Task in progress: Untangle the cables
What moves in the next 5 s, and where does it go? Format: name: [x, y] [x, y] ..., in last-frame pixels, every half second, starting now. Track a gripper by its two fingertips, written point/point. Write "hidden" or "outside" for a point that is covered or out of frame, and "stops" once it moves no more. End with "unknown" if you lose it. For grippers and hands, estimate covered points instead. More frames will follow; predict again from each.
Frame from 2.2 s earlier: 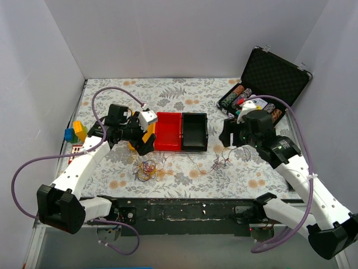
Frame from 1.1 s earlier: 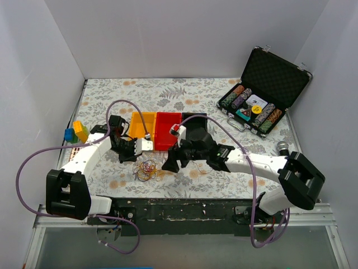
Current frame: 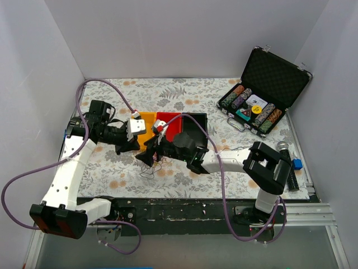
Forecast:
long yellow cable: [152, 161] [153, 149] [158, 127] [158, 128] [155, 140] [155, 140] [153, 138] [158, 139] [169, 141] [173, 136] [165, 110]
thin dark purple cable: [148, 168] [151, 159] [149, 127] [153, 132] [155, 155] [154, 153] [152, 147] [160, 153] [176, 166] [195, 174] [204, 171]
thin red cable: [179, 162] [181, 160] [187, 159] [184, 158] [181, 167] [181, 167] [181, 166] [187, 166] [196, 168] [208, 172] [213, 173]
short orange-yellow cable: [158, 164] [157, 155] [167, 135] [165, 136] [158, 150] [158, 149] [157, 148] [165, 154] [180, 166] [200, 182] [216, 202]
robot's left gripper: [140, 148]/[140, 149] [142, 129]/[142, 130] [137, 91]/[137, 92] [143, 105]/[144, 106] [145, 117]/[145, 119] [145, 122]/[145, 123] [145, 121]/[145, 123] [145, 121]/[145, 123] [147, 119]/[148, 121] [147, 102]/[147, 103] [130, 60]/[131, 62]
robot's right gripper: [136, 155]/[144, 144] [145, 168]/[152, 159] [171, 181]/[175, 177] [173, 156]/[182, 146] [164, 149]/[173, 138] [153, 154]/[162, 142] [147, 155]/[155, 147] [159, 147]/[159, 147] [179, 158]/[179, 158] [194, 171]/[194, 171] [206, 187]/[209, 186]

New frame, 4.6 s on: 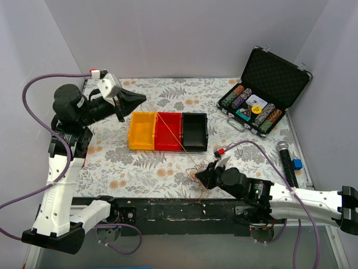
long yellow cable: [173, 135] [163, 106] [142, 87] [118, 81] [97, 40] [122, 77] [130, 80] [138, 80] [168, 95] [168, 106] [169, 124]
thin dark purple cable: [197, 175] [204, 171] stops
short orange-yellow cable: [202, 184] [217, 203] stops
robot's left gripper: [145, 96]/[146, 97] [127, 56]/[129, 58] outside outside [76, 2]/[78, 2] outside/[83, 1] outside outside [160, 37]/[161, 38] [163, 60]/[164, 61] [165, 90]/[166, 91]
robot's right gripper: [196, 174]/[196, 174] [206, 187]/[209, 187] [204, 188]/[208, 187] [203, 188]/[209, 187] [203, 188]/[209, 187] [204, 188]/[210, 187] stops

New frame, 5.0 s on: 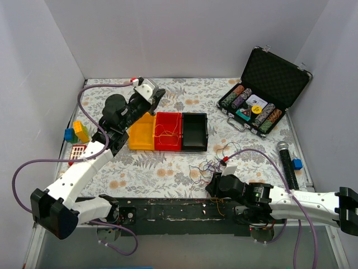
long yellow cable: [169, 124] [168, 129] [168, 131] [170, 132] [168, 135] [168, 137] [169, 141] stops
robot's left gripper: [165, 89]/[166, 90] [163, 100]/[164, 101] [159, 101]/[160, 102] [172, 105]/[173, 106] [160, 118]/[160, 118] [154, 112]/[168, 117] [152, 101]/[167, 114] [162, 156]/[162, 170] [173, 158]/[170, 169] [185, 149]/[183, 160] [188, 147]/[186, 156]

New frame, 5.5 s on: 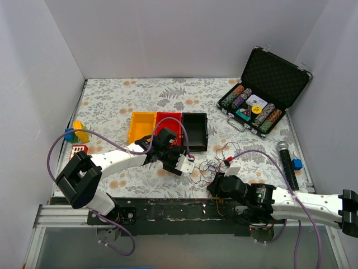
long yellow cable: [169, 142] [169, 142] [169, 140] [167, 131] [167, 135] stops
robot's left gripper: [184, 156]/[180, 168] [184, 155]/[183, 159] [183, 150]/[182, 151] [157, 109]/[158, 110] [171, 119]/[171, 120] [167, 119]/[169, 121] [166, 113]/[176, 127] [157, 106]/[169, 120] [169, 118]/[175, 136] [169, 119]/[175, 136] [163, 116]/[169, 132]

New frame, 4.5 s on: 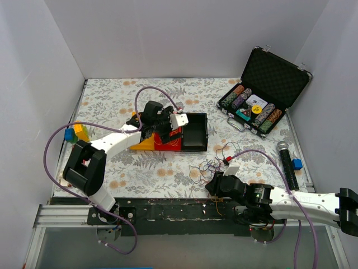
thin dark purple cable: [204, 171] [204, 171] [204, 171] [204, 171] [204, 171] [204, 170] [207, 161] [208, 128] [181, 82] [143, 85] [143, 110]
robot's left gripper: [170, 120]/[175, 137] [163, 116]/[169, 132] [162, 102]/[172, 121] [193, 150]/[192, 172] [203, 157]/[203, 169] [203, 164]/[203, 167] [207, 150]/[207, 151] [205, 114]/[205, 115] [171, 64]/[172, 65] [135, 72]/[137, 72] [132, 91]/[134, 92]

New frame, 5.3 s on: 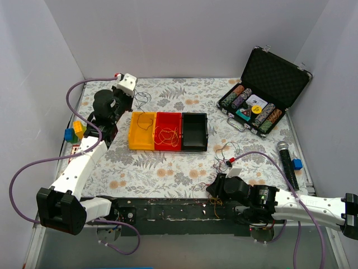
thin dark purple cable: [143, 106] [143, 116] [143, 125] stops
thin red cable: [213, 173] [213, 173] [213, 173] [213, 173] [213, 173] [213, 173] [213, 173] [205, 166] [199, 166] [193, 164] [191, 164]
short orange-yellow cable: [215, 203] [215, 203] [215, 203] [215, 203] [215, 203] [215, 203] [215, 202] [202, 181] [194, 174] [190, 171] [188, 170]
robot's left gripper: [132, 90]/[133, 91] [133, 112]/[134, 113] [133, 122]/[134, 123] [135, 113]/[147, 121] [179, 126]/[186, 148] [193, 171]/[194, 190] [200, 177]/[201, 189] [193, 165]/[193, 166] [182, 161]/[182, 162] [178, 156]/[178, 157] [175, 157]/[175, 158]
robot's right gripper: [207, 189]/[213, 189] [207, 189]/[213, 189] [207, 189]/[213, 188] [207, 189]/[214, 189] [208, 189]/[215, 188] [208, 187]/[215, 186] [208, 185]/[215, 185] [212, 182]/[218, 182] [218, 179]/[225, 179] [220, 163]/[231, 164] [196, 169]/[204, 166]

